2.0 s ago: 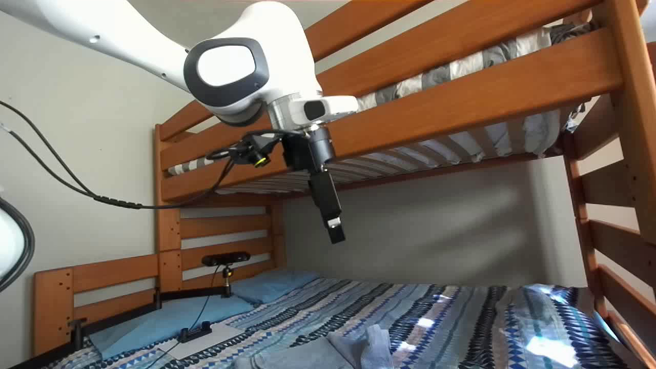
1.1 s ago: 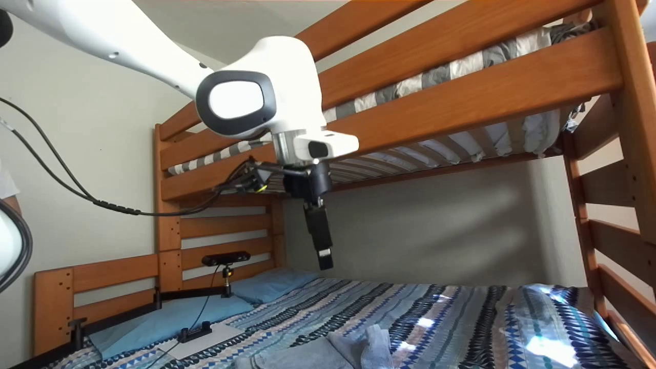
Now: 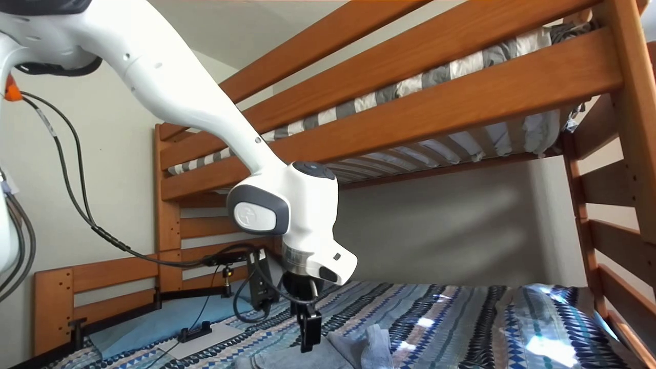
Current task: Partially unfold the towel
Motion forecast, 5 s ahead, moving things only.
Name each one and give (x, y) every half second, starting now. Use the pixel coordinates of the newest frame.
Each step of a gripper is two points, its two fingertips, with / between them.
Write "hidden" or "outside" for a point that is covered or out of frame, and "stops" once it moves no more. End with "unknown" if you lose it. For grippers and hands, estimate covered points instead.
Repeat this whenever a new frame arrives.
gripper: (306, 350)/(295, 316) (300, 351)/(290, 317) (287, 357)/(273, 328) (308, 357)/(291, 331) outside/(313, 342) outside/(310, 348) outside/(306, 366) outside outside outside outside

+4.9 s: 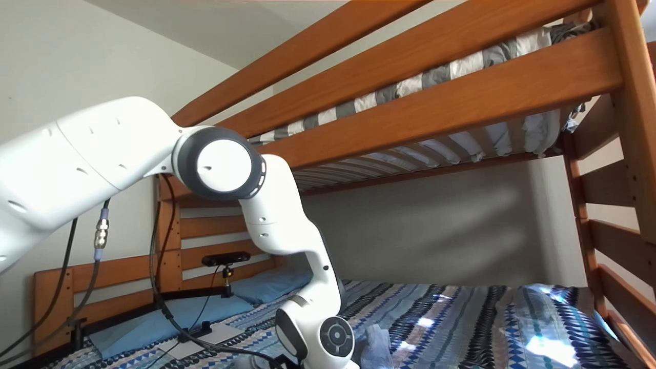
light blue-grey towel: (323, 357) (334, 357) (363, 357) (372, 359) (381, 362) (384, 363) (387, 363) (397, 357) (410, 355) (411, 358) (412, 361)
gripper: outside outside outside outside outside outside outside (414, 357)/(408, 355) (436, 349)/(429, 348) (447, 351)/(426, 347) (429, 330)/(401, 318)

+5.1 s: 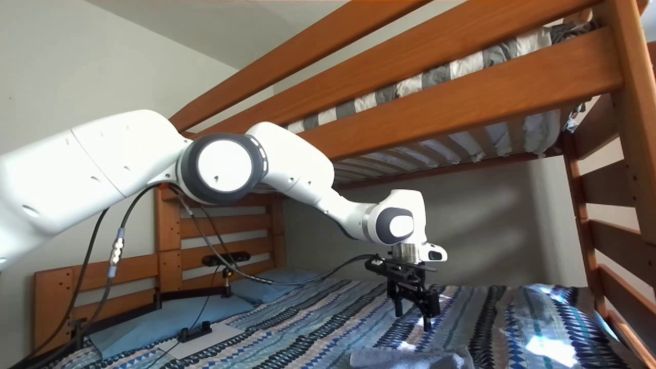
gripper: (428, 330)/(401, 318) (452, 354)/(428, 335) outside/(415, 346) outside/(414, 347) outside/(446, 356) outside outside outside outside outside outside

